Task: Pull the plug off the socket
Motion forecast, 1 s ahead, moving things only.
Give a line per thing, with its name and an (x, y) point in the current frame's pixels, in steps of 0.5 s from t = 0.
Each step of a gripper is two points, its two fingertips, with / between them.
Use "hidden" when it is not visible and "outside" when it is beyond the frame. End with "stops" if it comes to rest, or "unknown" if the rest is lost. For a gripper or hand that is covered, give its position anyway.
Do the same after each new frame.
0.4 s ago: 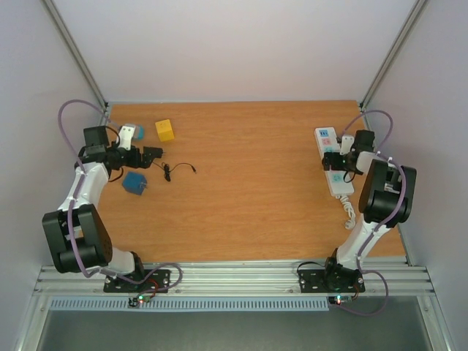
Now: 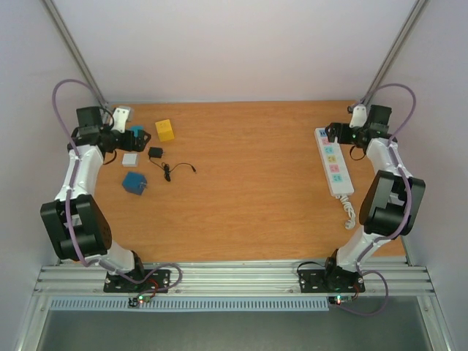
robot's left gripper: (128, 130)/(151, 136) (124, 128)/(149, 133) (135, 155)/(158, 160)
robot's right gripper: (325, 130)/(348, 122) (293, 130)/(312, 120) (284, 142)/(303, 131)

